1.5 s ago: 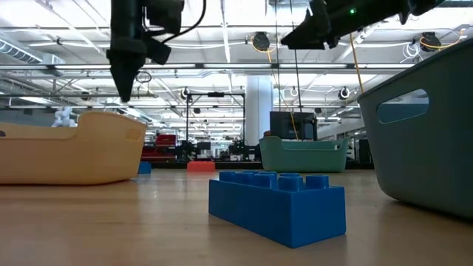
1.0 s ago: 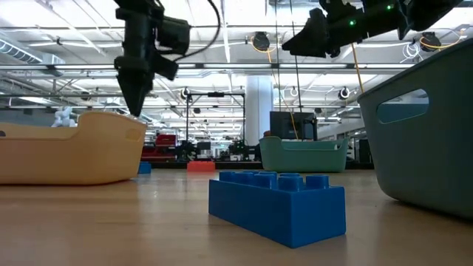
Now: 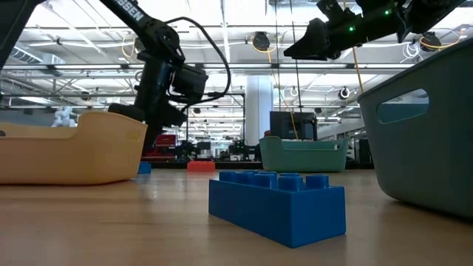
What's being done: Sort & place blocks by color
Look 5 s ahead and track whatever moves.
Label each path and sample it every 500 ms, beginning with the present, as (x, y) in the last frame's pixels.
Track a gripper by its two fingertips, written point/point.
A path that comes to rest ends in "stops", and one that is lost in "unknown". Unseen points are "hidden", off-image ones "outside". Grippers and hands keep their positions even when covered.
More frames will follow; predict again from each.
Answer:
blue toy brick: (139, 168) (151, 156) (163, 145) (189, 124) (273, 61) (276, 59) (278, 60) (279, 59) (281, 63) (299, 73) (347, 29)
robot's left gripper: (142, 156)/(124, 157) (140, 167)/(122, 171) (138, 167)/(131, 169) (198, 125)/(196, 124) (272, 63)/(274, 60) (276, 60)/(277, 57) (280, 56)/(281, 53) (279, 57)/(281, 53) (273, 63)/(276, 60) (236, 51)/(245, 47) (231, 56)/(236, 42)
robot's right gripper: (284, 52)/(292, 56) (284, 52)/(292, 56) (284, 52)/(292, 56) (283, 51)/(291, 55) (276, 40)/(279, 49) (275, 36)/(279, 45) (269, 45)/(274, 54) (270, 45)/(273, 53) (271, 50)/(273, 53) (283, 59)/(282, 63) outside

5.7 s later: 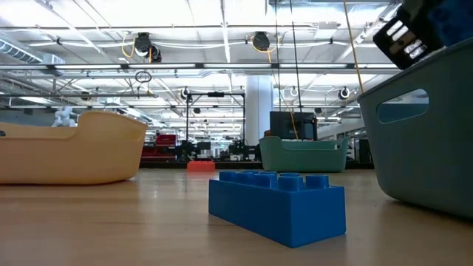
blue toy brick: (277, 207) (277, 207) (277, 207) (277, 207) (277, 207) (277, 207) (282, 206) (276, 129) hidden hidden hidden
robot's left gripper: outside outside (234, 55)/(209, 34) (268, 100)/(229, 98) (285, 96)/(217, 90) (294, 117)/(230, 115) (282, 195)/(223, 220) (262, 181)/(238, 190) outside outside outside
robot's right gripper: outside/(421, 9) outside/(428, 36) outside/(399, 22) outside outside outside outside outside outside outside outside

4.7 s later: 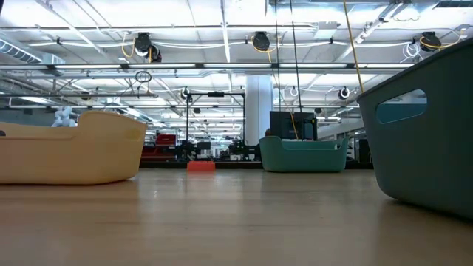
robot's left gripper: outside (286, 10)/outside (230, 38)/(227, 35) (225, 40)/(224, 37) (219, 48)/(217, 48) (207, 91)/(209, 90) (186, 131)/(191, 129) (192, 152)/(192, 154) (194, 159)/(193, 161) (200, 164)/(199, 166) (200, 168)/(197, 171)
robot's right gripper: outside outside outside outside/(441, 25) outside/(395, 37) outside/(292, 1) (281, 15)/(283, 38) (277, 31)/(281, 47) (276, 34)/(281, 48) stops

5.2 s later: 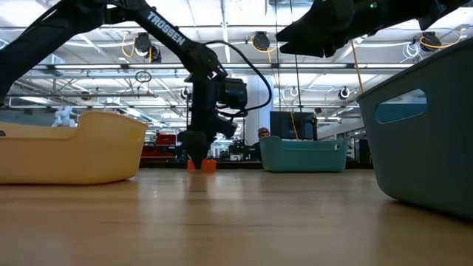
robot's left gripper: (201, 164)/(198, 167) (239, 124)/(239, 126) (269, 108)/(272, 109) (247, 108)/(251, 111) (233, 82)/(235, 76) (170, 44)/(160, 30) (30, 75)/outside outside outside outside outside
robot's right gripper: (275, 35)/(280, 47) (283, 8)/(285, 26) outside/(289, 5) outside/(290, 12) (300, 16)/(305, 32) outside/(318, 23) outside/(322, 10) outside/(321, 5) outside/(321, 2) outside/(321, 1) outside

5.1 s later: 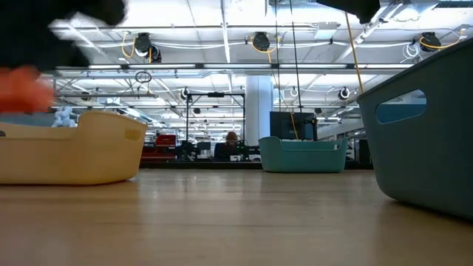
red toy brick: (18, 90) (192, 19) (252, 7) (267, 3) (269, 0) (272, 20) (281, 63) (295, 96) (299, 115) (296, 134) (293, 152)
robot's left gripper: outside (202, 35)/(200, 24) (258, 5)/outside outside outside (277, 6)/outside (235, 23)/(237, 15) (221, 38)/(223, 34) (210, 74)/(211, 72) (188, 52)/(189, 49) (171, 48)/(171, 44)
robot's right gripper: outside outside outside outside outside outside/(256, 3) (264, 71)/(268, 71) (279, 91)/(285, 92) (295, 111)/(301, 112) (295, 109)/(312, 113) (273, 85)/(286, 100)

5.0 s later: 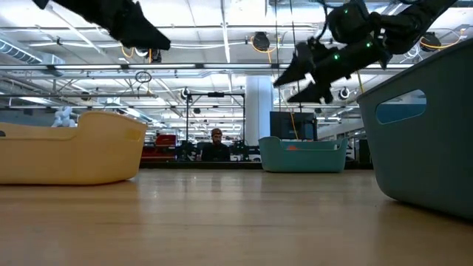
robot's left gripper: (171, 48)/(171, 44) (159, 45)/(157, 40) (157, 53)/(156, 46) (158, 48)/(155, 41) (161, 40)/(158, 33) (156, 43)/(152, 35) (141, 50)/(136, 42) (126, 48)/(120, 39) (127, 39)/(120, 29) stops
robot's right gripper: (273, 85)/(286, 100) (271, 69)/(279, 84) (296, 65)/(301, 84) (318, 54)/(316, 75) (332, 36)/(319, 62) (356, 22)/(337, 51) (362, 27)/(343, 54) (362, 48)/(346, 71) (363, 45)/(346, 68) (363, 50)/(347, 74) (369, 43)/(349, 69)

